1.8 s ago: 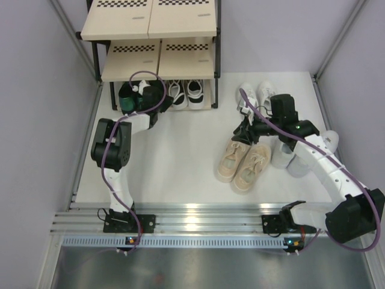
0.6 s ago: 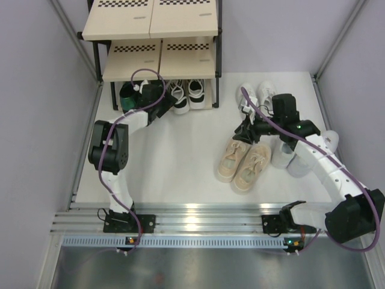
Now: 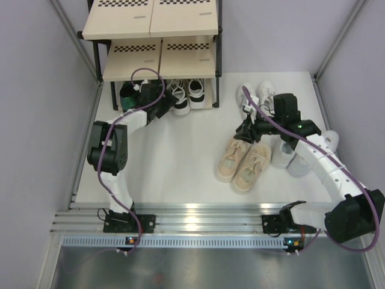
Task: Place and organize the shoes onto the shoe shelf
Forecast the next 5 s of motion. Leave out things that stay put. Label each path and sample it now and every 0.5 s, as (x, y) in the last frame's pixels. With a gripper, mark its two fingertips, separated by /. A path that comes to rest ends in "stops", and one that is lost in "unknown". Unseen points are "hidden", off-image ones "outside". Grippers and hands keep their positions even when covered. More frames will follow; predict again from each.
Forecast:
robot's left gripper: (168, 109)/(178, 99) (170, 110)/(180, 101) (165, 81)/(173, 73) (162, 94)/(173, 90) (176, 113)/(188, 112) (175, 109)/(187, 107) (175, 109)/(182, 107) (171, 108)/(180, 105) (168, 102)/(181, 98) (132, 114)/(151, 111) (116, 142)/(137, 140)
robot's right gripper: (234, 136)/(236, 131) (235, 136)/(236, 131) (235, 136)/(237, 131) (236, 135)/(238, 131) (238, 134)/(240, 130) (238, 135)/(240, 130) (238, 135)/(240, 130) (239, 135)/(241, 130) (231, 139)/(232, 130) (194, 130)/(191, 121) (187, 115)/(182, 100)

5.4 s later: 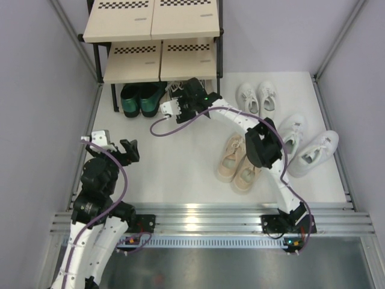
robot's right gripper: (183, 114)/(178, 98) (180, 114)/(176, 98) (178, 111)/(176, 103) (178, 111)/(178, 104) (181, 110)/(181, 104) (181, 109)/(182, 104) (182, 108)/(183, 103) (184, 109)/(185, 97) (182, 111)/(185, 95) (186, 105)/(195, 93) (191, 104)/(207, 97)

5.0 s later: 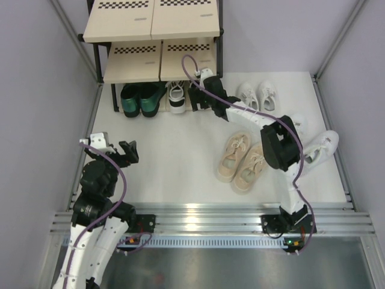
robot's left gripper: (112, 144)/(134, 141) (113, 144)/(134, 141) (113, 144)/(134, 141) (113, 144)/(134, 141) (113, 144)/(134, 141) (113, 144)/(135, 141) (128, 147)/(148, 144) (145, 153)/(160, 150) (156, 161)/(169, 156) (185, 167)/(201, 167) (213, 153)/(230, 157)
robot's right gripper: (191, 104)/(207, 97) (190, 99)/(205, 95) (195, 97)/(198, 96) (195, 101)/(197, 101) (189, 102)/(192, 101) (186, 108)/(200, 101) (201, 130)/(209, 111) (231, 148)/(237, 128) (242, 153)/(249, 134) (246, 152)/(254, 135) (248, 151)/(257, 133)

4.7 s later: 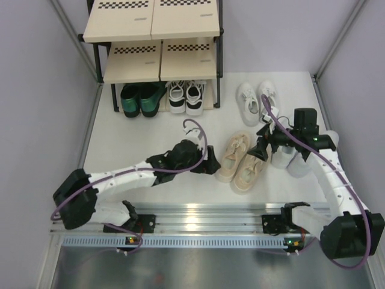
beige lace-up shoe: (233, 157) (233, 157) (232, 157) (220, 157) (217, 159) (214, 160) (216, 154) (220, 146) (224, 136) (225, 128) (226, 127)
robot's left gripper: (202, 163)/(219, 165) (217, 152)/(232, 159) (221, 155)/(221, 155) (207, 158)/(207, 158) (200, 163)/(201, 163) (199, 161)/(199, 161) (201, 156)/(201, 156) (198, 148)/(212, 151) (196, 161)/(208, 165) (208, 157)/(217, 160) (206, 149)/(214, 149)
robot's right gripper: (248, 151)/(257, 134) (249, 151)/(258, 133) (249, 151)/(259, 133) (247, 151)/(256, 135) (232, 142)/(240, 130) (220, 132)/(235, 129) (218, 135)/(227, 136) (226, 131)/(229, 132) (232, 117)/(234, 119) (234, 109)/(235, 111) (235, 109)/(235, 112)

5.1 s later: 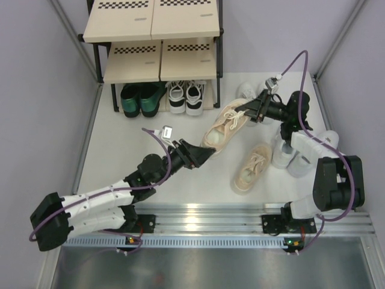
beige lace-up shoe: (226, 126) (225, 128) (216, 126) (204, 120) (192, 115) (169, 93) (137, 78) (125, 69) (122, 58) stops
robot's left gripper: (206, 149)/(214, 148) (208, 147)/(212, 145) (196, 144)/(200, 143) (184, 142)/(189, 140) (173, 130)/(177, 126) (153, 110)/(155, 104) (128, 96)/(127, 89) (118, 86)/(118, 77) (118, 76)/(117, 67) (118, 77)/(117, 59) (119, 86)/(119, 66)
robot's right gripper: (234, 110)/(235, 112) (234, 112)/(235, 114) (231, 118)/(234, 118) (240, 118)/(247, 115) (248, 129)/(256, 121) (250, 132)/(258, 122) (252, 132)/(260, 122) (252, 132)/(260, 122) (254, 132)/(262, 122) (256, 131)/(265, 121) (257, 131)/(266, 121)

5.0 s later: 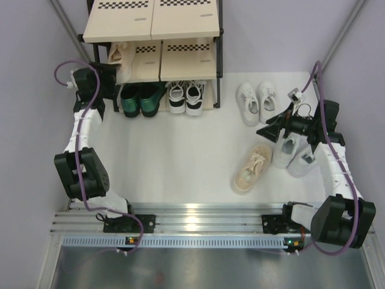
beige lace-up shoe: (252, 168) (252, 168) (252, 168) (252, 168) (249, 167) (238, 164) (233, 168) (228, 170) (219, 169) (213, 163) (209, 155)
robot's left gripper: (119, 86)/(119, 66) (115, 96)/(120, 78) (146, 146)/(156, 137) (184, 177)/(198, 176) (195, 182)/(207, 179) (207, 184)/(216, 182) (208, 178)/(217, 177) (210, 178)/(215, 177) (197, 181)/(202, 181) (192, 169)/(196, 171) (190, 166)/(194, 169)
robot's right gripper: (257, 131)/(266, 121) (258, 134)/(268, 124) (259, 165)/(264, 148) (249, 172)/(250, 152) (246, 160)/(246, 160) (233, 152)/(233, 151) (228, 161)/(228, 161) (225, 161)/(225, 160) (226, 153)/(232, 132) (231, 140)/(238, 133) (227, 137)/(232, 132)

